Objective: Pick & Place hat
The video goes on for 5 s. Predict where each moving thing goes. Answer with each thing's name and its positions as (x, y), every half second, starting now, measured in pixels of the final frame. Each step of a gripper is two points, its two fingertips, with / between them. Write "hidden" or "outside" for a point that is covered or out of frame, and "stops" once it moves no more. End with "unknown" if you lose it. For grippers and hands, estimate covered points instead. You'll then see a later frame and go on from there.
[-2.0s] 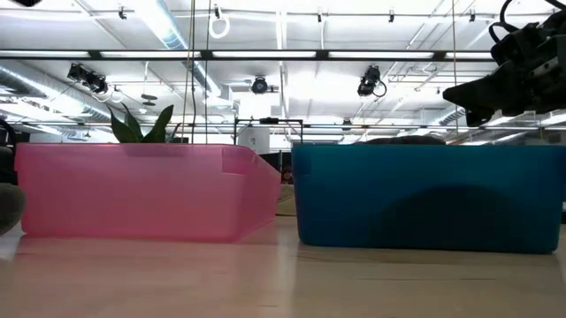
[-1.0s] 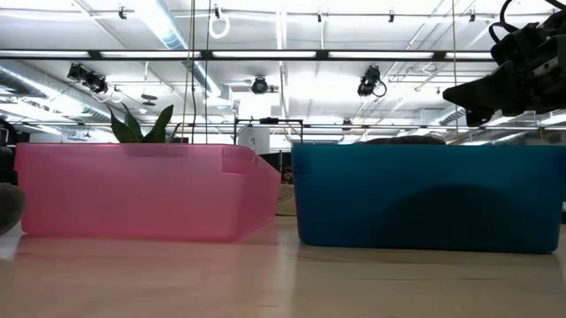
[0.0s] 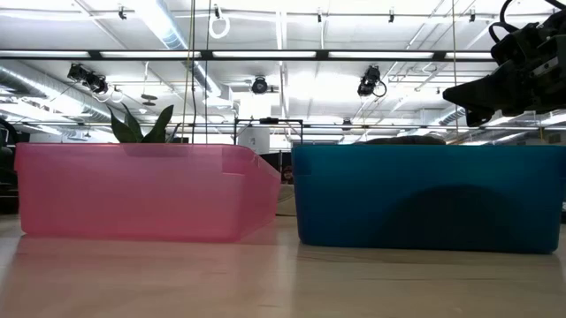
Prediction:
dark grey sock: hidden (164, 16) (266, 29) (320, 63) (351, 87) (366, 98) (379, 119) (388, 131) (389, 133) (388, 131) (387, 129)
blue plastic bin: (429, 198) (429, 198) (429, 198) (429, 198) (429, 198) (428, 198) (427, 197) (416, 197) (412, 197) stops
robot's left gripper: outside outside (278, 13)/(278, 13) (305, 54)/(305, 54) (326, 75)/(326, 75) (337, 85)/(337, 85) (341, 127)/(341, 127) (340, 158)/(341, 158) (339, 160)/(342, 160) (334, 154)/(343, 152) (337, 139)/(345, 136)

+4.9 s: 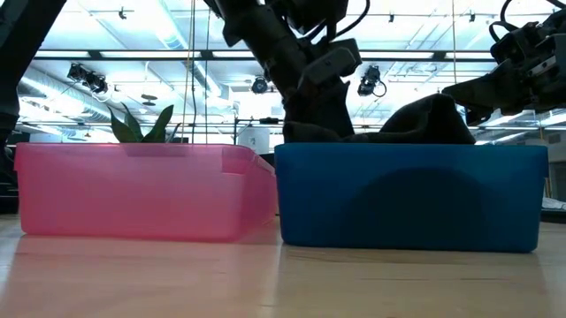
robot's left gripper: (336, 144)/(345, 141) (324, 126)/(331, 124) (271, 100)/(272, 100) (208, 93)/(203, 95) (184, 108)/(175, 111) (175, 118)/(163, 122) (177, 158)/(166, 160) (180, 187)/(172, 190) (171, 179)/(171, 179) (168, 137)/(168, 137) (166, 106)/(166, 106)

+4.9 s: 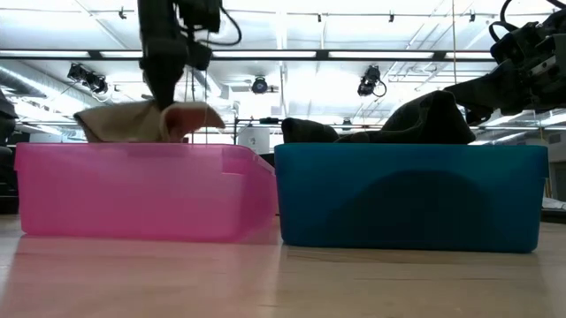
tan sock: (149, 129) (135, 101) (179, 91) hidden hidden hidden hidden hidden hidden hidden hidden
robot's left gripper: (167, 111)/(167, 111) (161, 90)/(161, 90) (202, 81)/(202, 81) (193, 120)/(193, 120) (190, 147)/(190, 147) (187, 159)/(188, 160) (206, 121)/(204, 118) (201, 76)/(199, 74) (187, 78)/(177, 70) (172, 86)/(165, 76) (165, 68)/(155, 57)

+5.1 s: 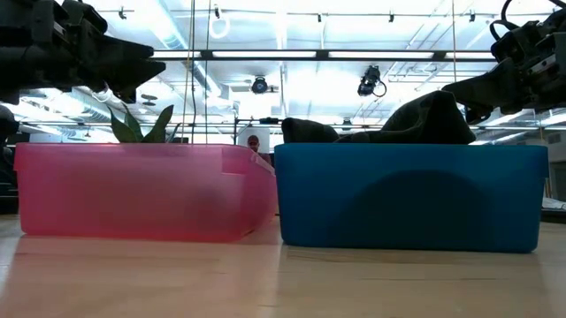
robot's left gripper: (164, 65)/(154, 53) (156, 68)/(144, 56) (154, 85)/(142, 75) stops
robot's right gripper: (444, 90)/(442, 91) (444, 89)/(442, 90) (443, 61)/(441, 63) (438, 57)/(437, 59) (430, 21)/(430, 23) (368, 27)/(369, 28) (332, 72)/(333, 72) (307, 112)/(307, 112) (298, 150)/(298, 149) (289, 167)/(286, 163) (302, 182)/(296, 180)

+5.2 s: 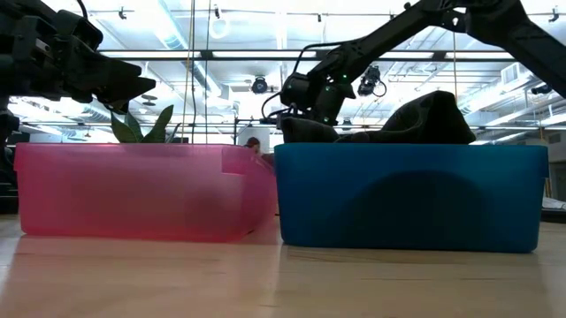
tan sock: hidden hidden hidden hidden (276, 140) (268, 108) (250, 86) (223, 75) (196, 120) (184, 186) (181, 188)
robot's right gripper: (296, 180)/(290, 177) (294, 191)/(288, 188) (295, 190)/(292, 189) (289, 171)/(289, 171) (280, 116)/(280, 116) (267, 81)/(267, 82) (258, 58)/(258, 58) (227, 41)/(227, 41) (205, 75)/(205, 75) (184, 180)/(184, 180) (181, 185)/(187, 187)

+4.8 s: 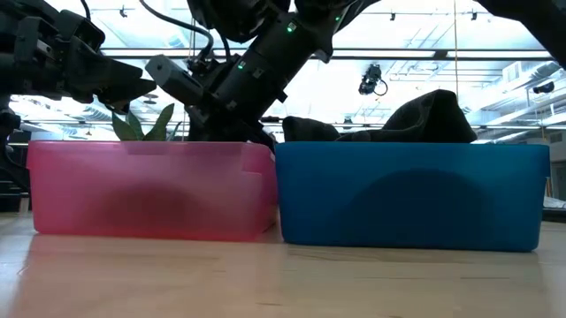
robot's right gripper: (183, 184)/(184, 185) (175, 171)/(192, 178) (175, 109)/(197, 124) (179, 106)/(198, 117) (204, 38)/(214, 55) outside/(311, 18) (398, 11)/(384, 33) (437, 27)/(421, 47) (463, 23)/(442, 43) (493, 35)/(465, 56) (481, 66)/(458, 82)

